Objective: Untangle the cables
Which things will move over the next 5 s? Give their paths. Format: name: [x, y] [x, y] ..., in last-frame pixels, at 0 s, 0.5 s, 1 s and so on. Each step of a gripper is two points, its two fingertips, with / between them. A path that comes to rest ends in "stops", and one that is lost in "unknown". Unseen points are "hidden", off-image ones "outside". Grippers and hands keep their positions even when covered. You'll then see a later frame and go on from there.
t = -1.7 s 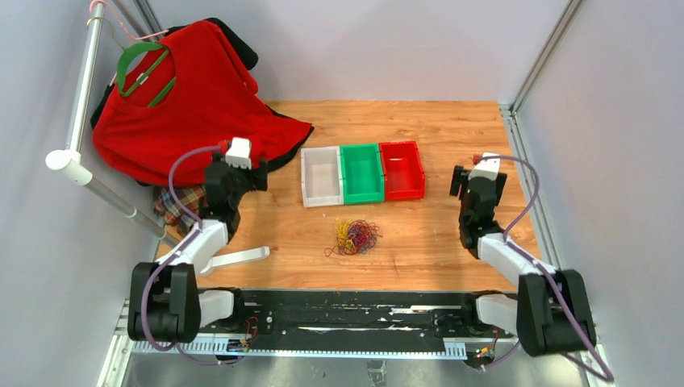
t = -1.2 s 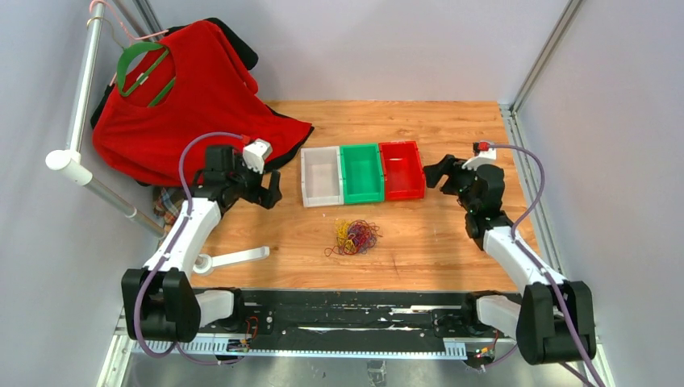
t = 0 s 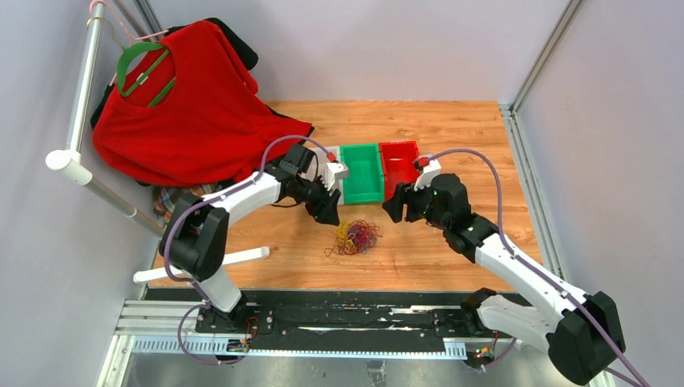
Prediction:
yellow cable: [345, 236] [345, 236] [344, 236] [337, 233] [327, 230] [328, 229] [332, 231] [326, 239] [325, 235] stops
yellow cable: [346, 237] [346, 237] [344, 237] [337, 235] [327, 232] [329, 231] [333, 233] [326, 242] [325, 238] stops
purple cable: [359, 237] [359, 237] [357, 238] [346, 238] [336, 238] [337, 238] [340, 241] [331, 253] [331, 248] stops
red cable: [358, 237] [358, 237] [356, 237] [345, 238] [334, 240] [336, 241] [340, 245] [330, 256] [331, 252] stops
robot's left gripper: [334, 215]/[340, 223] [340, 221]/[341, 222] [336, 219]/[336, 219] [330, 217]/[330, 217] [327, 217]/[327, 217] [331, 209]/[331, 209] [331, 214]/[331, 214] [331, 215]/[331, 215] [329, 212]/[329, 212] stops
robot's right gripper: [383, 205]/[400, 199] [379, 212]/[396, 205] [375, 215]/[392, 207] [350, 223]/[371, 209] [326, 218]/[346, 204] [324, 214]/[344, 202] [332, 213]/[349, 202] [327, 214]/[344, 203] [334, 221]/[351, 209] [330, 217]/[346, 205] [325, 209]/[341, 199]

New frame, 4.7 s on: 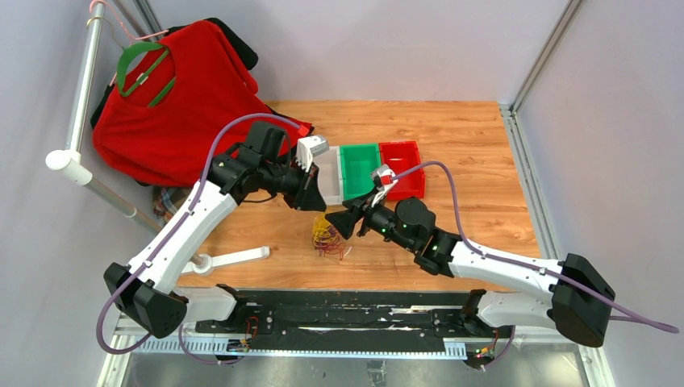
yellow cable: [323, 230] [328, 232] [330, 231] [332, 233] [335, 221] [326, 202] [327, 208] [326, 210] [325, 210] [325, 214] [324, 195]
yellow cable: [324, 233] [329, 236] [331, 235] [333, 240] [333, 232] [320, 217] [328, 215] [329, 215] [326, 216] [325, 222] [334, 221]
red cable: [331, 246] [335, 250] [335, 248] [335, 256] [333, 255] [322, 236] stops
robot's left gripper: [326, 208]/[326, 208] [329, 210]/[329, 210] [333, 214]/[333, 214] [335, 198]/[335, 198] [335, 175]/[335, 175] [331, 160]/[331, 160] [330, 176]/[330, 176] [328, 179]/[328, 179] [327, 183]/[327, 183] [324, 175]/[324, 175] [316, 155]/[316, 155]
robot's right gripper: [326, 215]/[342, 203] [324, 207]/[339, 197] [324, 203]/[339, 194] [319, 211]/[333, 204] [337, 226]/[349, 221] [353, 234]/[366, 231] [344, 197]/[364, 186] [330, 200]/[346, 187] [326, 194]/[336, 188] [329, 203]/[334, 200] [339, 226]/[343, 224]

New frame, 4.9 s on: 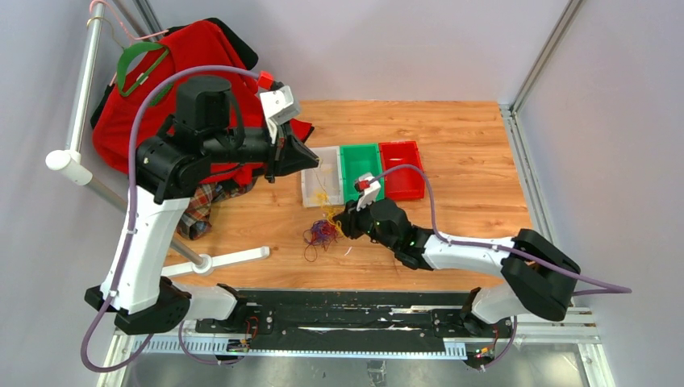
yellow cable: [324, 197] [323, 189] [310, 159] [285, 119] [255, 99] [213, 89] [294, 140] [320, 177] [320, 188] [346, 190] [380, 168]
yellow cable: [332, 217] [338, 230] [343, 233] [343, 232] [344, 232] [347, 235] stops
robot's left gripper: [319, 162]/[319, 162] [307, 134]/[307, 134] [279, 86]/[279, 86] [219, 16]/[219, 16] outside outside [291, 97]/[291, 97] [312, 144]/[312, 144] [319, 163]/[319, 163] [299, 139]/[319, 171] [283, 156]/[306, 185]
robot's right gripper: [333, 217]/[338, 215] [345, 234]/[348, 233] [354, 242]/[355, 241] [353, 241]/[354, 241] [355, 242]/[355, 242] [355, 241]/[365, 238] [340, 203]/[357, 187] [325, 195]/[341, 170] [314, 178]/[325, 162] [348, 144]/[348, 144] [406, 110]/[406, 110]

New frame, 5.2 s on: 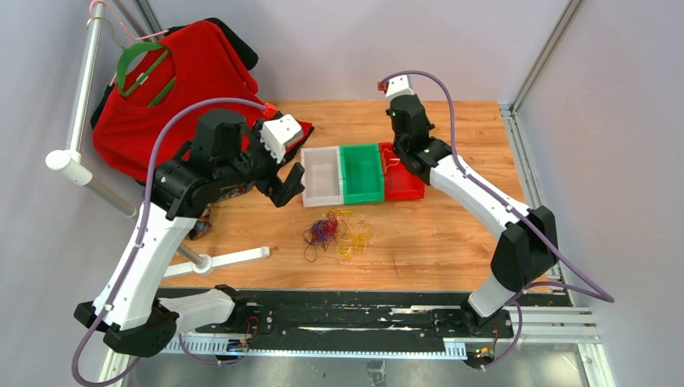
yellow cable: [391, 161] [391, 162] [395, 176] [394, 176] [398, 178] [399, 182] stops
robot's left gripper: [282, 158]/[305, 186] [280, 169]/[302, 196] [270, 174]/[294, 199] [265, 179]/[287, 202] [269, 190]/[291, 210] [285, 180]/[304, 195] [296, 184]/[303, 190] [298, 175]/[303, 180] [292, 179]/[302, 192] [292, 197]/[304, 215] [292, 204]/[302, 222]
robot's right gripper: [420, 112]/[420, 111] [426, 119]/[427, 119] [401, 144]/[401, 144] [395, 156]/[395, 155] [396, 172]/[396, 172] [404, 185]/[405, 185] [398, 195]/[398, 196] [394, 185]/[409, 188] [395, 170]/[411, 172] [359, 221]/[374, 216] [349, 224]/[360, 218]

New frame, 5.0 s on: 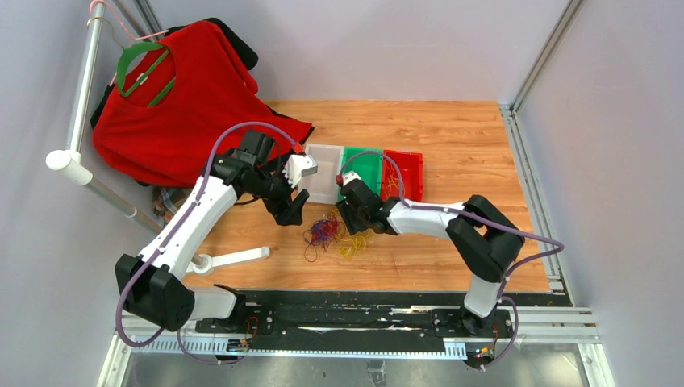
yellow cable: [351, 236] [351, 236] [351, 236] [350, 238] [352, 241] [357, 235] [366, 229] [359, 227] [333, 228] [326, 234] [325, 230]
purple cable: [321, 233] [321, 233] [321, 233] [321, 233] [320, 235] [310, 242] [295, 243] [306, 242] stops
red cable: [328, 228] [328, 228] [328, 228] [328, 228] [327, 230] [318, 236] [303, 237] [312, 238] stops
robot's left gripper: [292, 203]/[302, 222] [293, 205]/[303, 223] [294, 206]/[304, 224] [301, 211]/[310, 228] [323, 220]/[330, 233] [319, 239]/[320, 240] [298, 238]/[298, 238] [300, 211]/[306, 237] [323, 209]/[323, 229] [323, 225]/[322, 230] [323, 219]/[323, 242]
robot's right gripper: [349, 225]/[361, 218] [355, 222]/[356, 222] [348, 218]/[355, 214] [349, 236]/[352, 234] [356, 238]/[356, 238] [368, 228]/[369, 228] [386, 217]/[387, 217] [371, 211]/[372, 211] [333, 211]/[333, 211] [324, 214]/[324, 213] [323, 213]/[323, 213]

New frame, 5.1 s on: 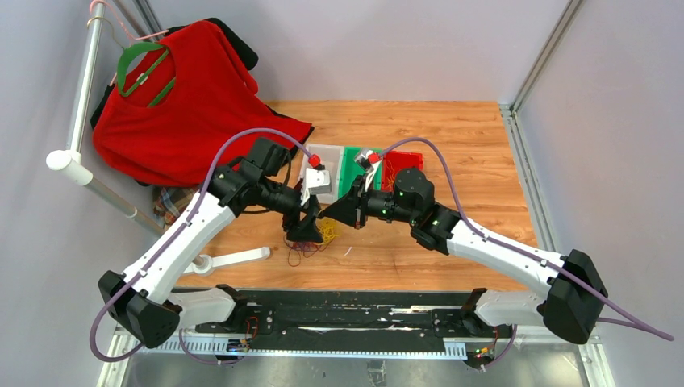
yellow cable: [325, 230] [323, 231] [322, 228] [321, 224] [320, 219] [320, 218] [326, 195] [310, 184] [308, 197] stops
robot's left gripper: [323, 218]/[324, 240] [325, 214]/[325, 214] [324, 212]/[324, 212] [321, 205]/[321, 205] [324, 198]/[324, 198] [325, 202]/[325, 202] [309, 147]/[309, 147] [296, 135]/[296, 135] [301, 163]/[301, 163] [299, 165]/[299, 165] [292, 157]/[292, 157]
robot's right gripper: [322, 213]/[323, 213] [324, 210]/[325, 210] [325, 213]/[332, 206] [321, 201]/[331, 195] [321, 193]/[332, 189] [326, 196]/[338, 192] [340, 219]/[354, 214] [341, 212]/[359, 204] [319, 186]/[335, 164] [299, 191]/[307, 179] [318, 217]/[323, 210]

